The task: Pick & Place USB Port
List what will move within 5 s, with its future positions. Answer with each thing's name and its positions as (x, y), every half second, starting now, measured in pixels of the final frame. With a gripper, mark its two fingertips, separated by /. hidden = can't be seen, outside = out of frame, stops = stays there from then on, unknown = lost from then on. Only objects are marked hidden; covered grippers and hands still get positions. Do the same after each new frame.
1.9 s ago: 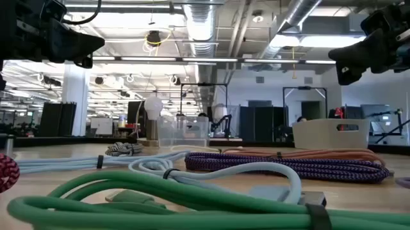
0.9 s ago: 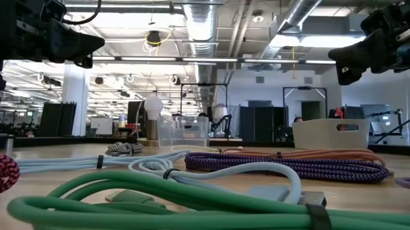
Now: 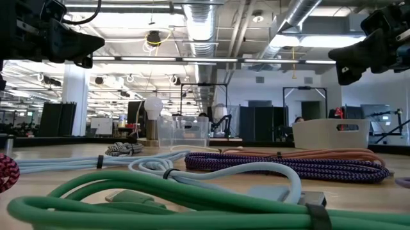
robot's left gripper: (104, 44)/(104, 43) (104, 43)/(104, 43) (104, 43)/(104, 43) (104, 43)/(104, 43) (104, 43)/(104, 43) (105, 37)/(104, 37) (120, 45)/(119, 45) (133, 58)/(133, 58) (132, 52)/(132, 52) stops
robot's right gripper: (330, 56)/(330, 56) (330, 56)/(330, 56) (330, 55)/(330, 55) (330, 55)/(330, 55) (330, 55)/(330, 55) (329, 43)/(329, 43) (332, 24)/(332, 24) (318, 56)/(318, 56) (297, 69)/(297, 69) (256, 66)/(256, 66) (244, 94)/(240, 95)

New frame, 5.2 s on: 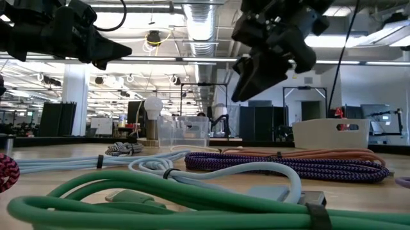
cream USB cable: (210, 150) (210, 150) (210, 150) (210, 150) (210, 149) (208, 142) (220, 130) (240, 114) (260, 99) (285, 95) (314, 97)
robot's right gripper: (238, 103)/(231, 103) (237, 144)/(229, 141) (234, 144)/(228, 142) (236, 145)/(230, 143) (234, 161)/(230, 158) (229, 154)/(229, 153) (231, 116)/(231, 116) (249, 90)/(249, 90) (269, 89)/(269, 89) (296, 88)/(296, 88) (328, 92)/(328, 92)

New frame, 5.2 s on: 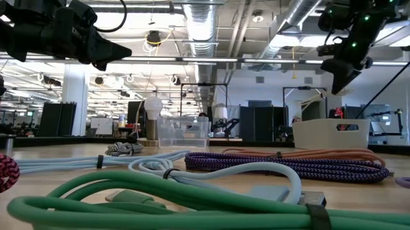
cream USB cable: (325, 98) (326, 102) (325, 109) (325, 117) hidden hidden hidden hidden hidden hidden hidden
robot's right gripper: (333, 93)/(333, 93) (336, 96)/(336, 96) (333, 100)/(333, 100) (334, 113)/(334, 113) (333, 113)/(334, 112) (304, 89)/(304, 90) (309, 51)/(308, 53) (323, 29)/(320, 34) (317, 21)/(313, 26) (354, 18)/(344, 24) (378, 31)/(365, 37)

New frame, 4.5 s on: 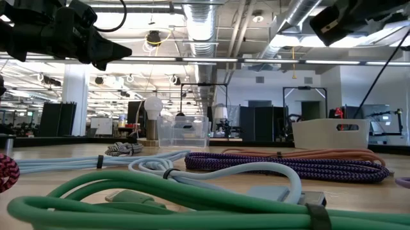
lilac USB cable: (406, 183) (406, 183) (406, 183) (406, 183) (406, 183) (406, 186) (407, 192) (407, 192) (405, 179) (394, 155) (361, 105)
robot's right gripper: (354, 18)/(344, 24) (378, 31)/(365, 37) outside outside/(407, 85) outside outside outside outside outside outside (367, 64)/(366, 65)

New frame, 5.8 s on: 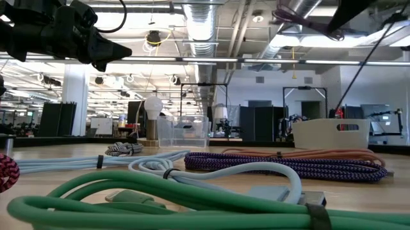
lilac USB cable: (308, 24) (317, 39) (323, 67) (324, 85) (325, 94) (325, 99) (325, 103) (325, 107) (325, 116) hidden hidden
robot's right gripper: (330, 31)/(329, 31) (331, 41)/(331, 41) (333, 72)/(333, 72) (337, 92)/(337, 92) (337, 99)/(337, 99) (337, 103)/(337, 103) (337, 103)/(338, 103) (336, 106)/(337, 105) (337, 110)/(338, 110) (337, 108)/(339, 107) (305, 65)/(305, 67)

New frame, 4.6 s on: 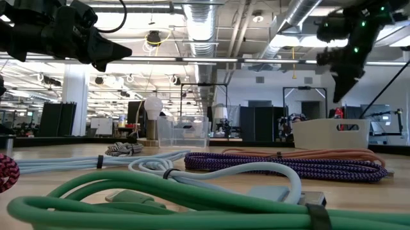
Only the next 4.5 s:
robot's right gripper: (333, 102)/(334, 102) (300, 58)/(300, 61) (285, 30)/(283, 34) (263, 25)/(260, 31) (271, 44)/(269, 49) (281, 51)/(279, 57) (298, 113)/(298, 117) (296, 139)/(296, 142) (291, 134)/(292, 140) (305, 162)/(304, 165)

